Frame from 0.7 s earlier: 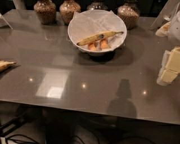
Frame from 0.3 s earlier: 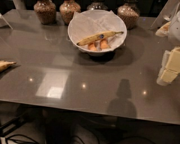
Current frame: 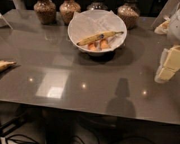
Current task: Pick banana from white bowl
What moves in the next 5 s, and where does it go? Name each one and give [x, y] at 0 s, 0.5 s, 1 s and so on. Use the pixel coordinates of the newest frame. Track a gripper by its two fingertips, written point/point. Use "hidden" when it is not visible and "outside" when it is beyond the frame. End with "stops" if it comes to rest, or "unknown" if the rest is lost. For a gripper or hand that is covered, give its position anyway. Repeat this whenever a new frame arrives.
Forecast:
robot gripper: [159, 81]/[155, 32] [138, 66]/[138, 20] [124, 55]/[125, 12] [116, 49]/[116, 6] [112, 46]/[110, 4] [103, 39]/[100, 13] [99, 39]/[97, 21] [98, 41]/[95, 25] [98, 43]/[95, 26] [99, 43]/[96, 27] [100, 42]/[97, 29]

